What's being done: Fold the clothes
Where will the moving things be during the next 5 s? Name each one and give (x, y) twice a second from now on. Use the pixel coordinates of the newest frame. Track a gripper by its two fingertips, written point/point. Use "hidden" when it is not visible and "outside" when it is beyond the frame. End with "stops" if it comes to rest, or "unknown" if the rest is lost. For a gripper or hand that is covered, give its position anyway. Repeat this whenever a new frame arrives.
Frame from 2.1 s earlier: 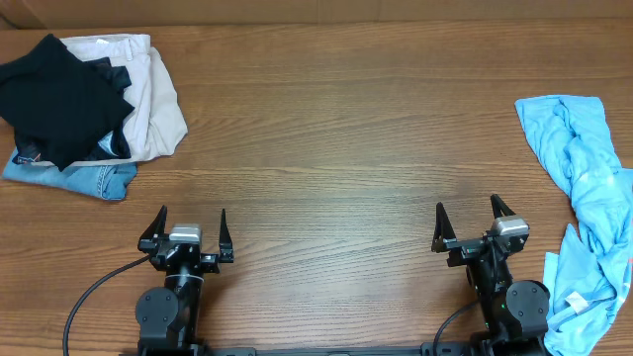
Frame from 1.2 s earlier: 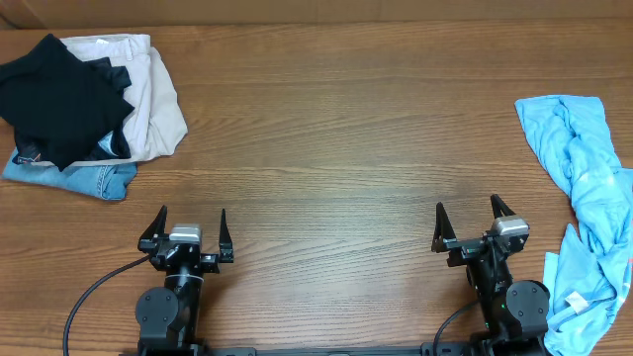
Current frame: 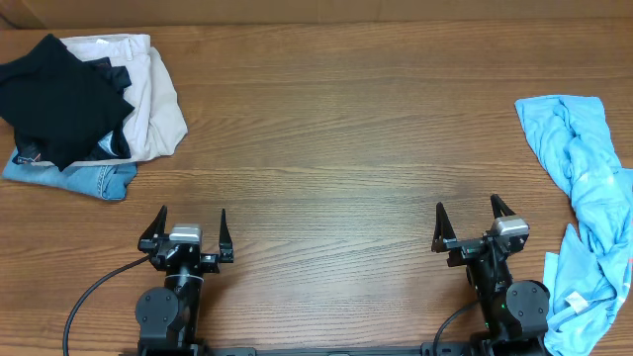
light blue printed t-shirt: (590, 216) (590, 216) (590, 216) (590, 216) (590, 216) (590, 216) (590, 215) (506, 133) (483, 118) (459, 103) (440, 91)
robot's left gripper: (167, 208)/(222, 210) (160, 207)/(217, 207) (147, 177)/(208, 177) (170, 164)/(226, 167) (178, 160)/(232, 165) (179, 160)/(233, 164) (180, 160)/(233, 164) (181, 152)/(232, 157) stops
robot's right gripper: (440, 204)/(492, 197) (455, 201)/(507, 201) (487, 170)/(546, 183) (482, 147)/(539, 162) (537, 145)/(567, 161) (522, 144)/(557, 161) (548, 158)/(550, 159) (522, 8)/(532, 11) (493, 101)/(546, 113) (462, 122)/(505, 127) (445, 119)/(472, 123)

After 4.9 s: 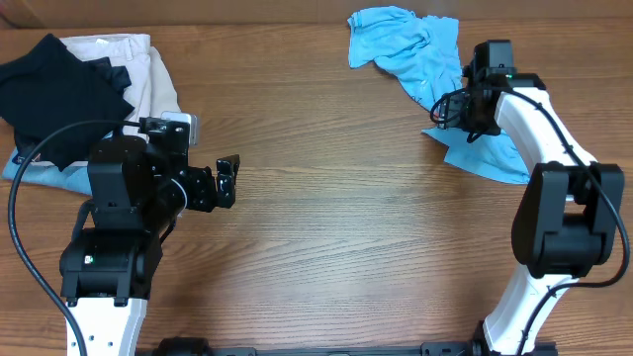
light blue printed t-shirt: (440, 91) (440, 91) (436, 93) (425, 99) (390, 113) (354, 127) (354, 126) (354, 126) (322, 100) (299, 118) (284, 123)
robot's left gripper: (181, 151)/(235, 158) (181, 152)/(236, 158) (181, 151)/(236, 158) (181, 151)/(235, 157) (181, 151)/(236, 157) (218, 166)/(263, 170) (238, 191)/(273, 192) (258, 177)/(259, 177) (226, 51)/(227, 51) (214, 72)/(214, 72) (191, 73)/(191, 73)
robot's right gripper: (444, 120)/(475, 124) (456, 112)/(472, 115) (464, 116)/(464, 116) (391, 83)/(392, 83) (403, 94)/(426, 91) (488, 105)/(518, 111) (495, 108)/(525, 116) (495, 108)/(525, 116) (467, 103)/(500, 108) (389, 108)/(421, 103) (352, 125)/(380, 121)

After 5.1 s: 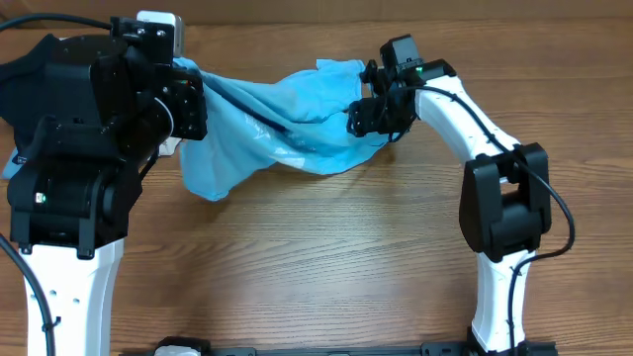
light blue printed t-shirt: (281, 124) (282, 126) (283, 128) (283, 128) (283, 128) (283, 128) (283, 128) (286, 134) (290, 141) (290, 141) (296, 140)
robot's left gripper: (191, 76)/(192, 76) (191, 77)/(192, 77) (191, 78)/(192, 78) (191, 78)/(192, 78) (191, 78)/(192, 78) (191, 78)/(193, 78) (191, 78)/(193, 79) (191, 81)/(193, 81) (190, 81)/(194, 82) (189, 120)/(202, 120) (196, 140)/(210, 141)
robot's right gripper: (350, 130)/(377, 127) (338, 144)/(358, 142) (339, 144)/(355, 142) (340, 145)/(356, 143) (337, 145)/(353, 144) (335, 143)/(353, 142) (331, 147)/(349, 146) (342, 145)/(348, 145) (342, 144)/(350, 144) (342, 145)/(350, 145) (359, 126)/(359, 126)

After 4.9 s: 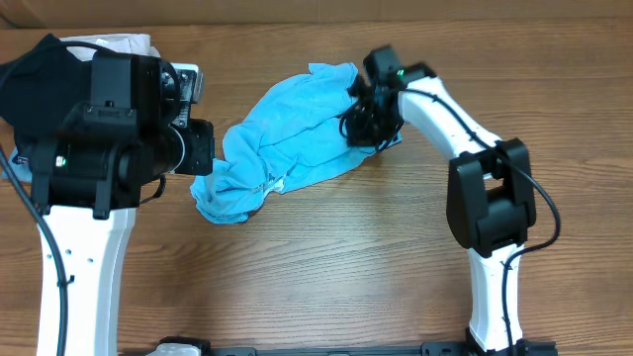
light blue printed t-shirt: (290, 141) (320, 133) (339, 146) (358, 148) (358, 148) (358, 149) (359, 149) (354, 145) (348, 132) (367, 136) (367, 136)
robot's left gripper: (194, 140)/(209, 141) (202, 141)/(216, 141) (238, 165)/(261, 167) (249, 168)/(277, 170) (261, 185)/(282, 186) (258, 181)/(279, 183) (278, 184)/(281, 184) (265, 157)/(265, 157) (177, 88)/(189, 89) (211, 113)/(230, 115) (297, 160)/(315, 169)
robot's right gripper: (350, 145)/(350, 145) (487, 56)/(488, 57) (539, 87)/(539, 87) (549, 89)/(549, 90) (549, 89)/(549, 90) (549, 90)/(549, 90) (549, 90)/(549, 90) (548, 90)/(548, 90) (561, 83)/(562, 83) stops

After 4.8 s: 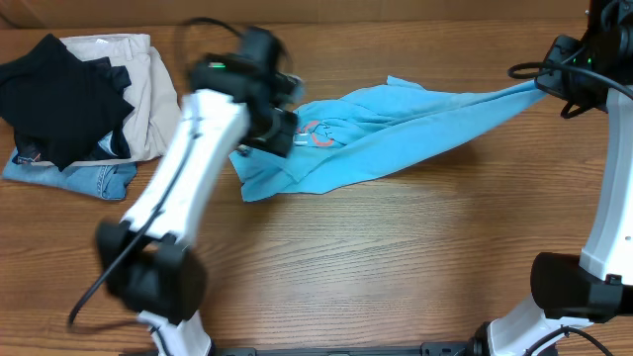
light blue printed t-shirt: (367, 136) (367, 136) (367, 136) (367, 136) (375, 128) (355, 122) (346, 139) (353, 136) (349, 53) (354, 55) (373, 106)
robot's left gripper: (270, 142)/(291, 147) (306, 160)/(323, 171) (301, 151)/(316, 161) (306, 166)/(310, 168) (292, 146)/(292, 146) (212, 92)/(213, 92) (62, 85)/(62, 85) (177, 24)/(177, 24) outside (220, 95)/(221, 95) (269, 194)/(270, 194)
robot's right gripper: (564, 85)/(564, 85) (563, 85)/(564, 85) (563, 85)/(564, 85) (563, 85)/(564, 85) (564, 85)/(564, 85) (571, 82)/(572, 82) outside (562, 24)/(562, 24) outside (554, 95)/(554, 95) (583, 162)/(583, 162)

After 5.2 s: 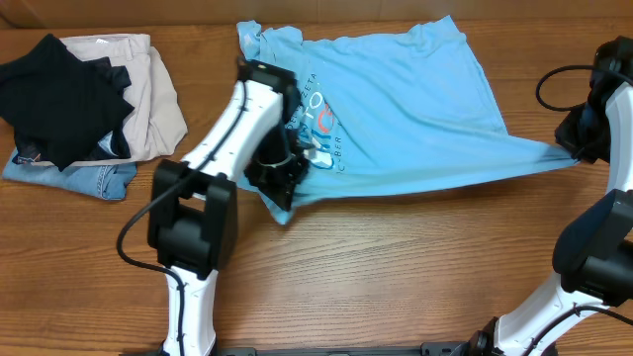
light blue printed t-shirt: (382, 117) (380, 120) (379, 123) (378, 124) (375, 128) (373, 130) (372, 130) (370, 130) stops
robot's left gripper: (286, 208)/(288, 208) (285, 200)/(294, 203) (247, 163)/(273, 167) (251, 184)/(269, 187) (254, 242)/(255, 242) (245, 235)/(259, 235) (238, 202)/(256, 203) (227, 199)/(248, 199) (226, 192)/(249, 193) (250, 188)/(251, 188) (235, 199)/(235, 199)

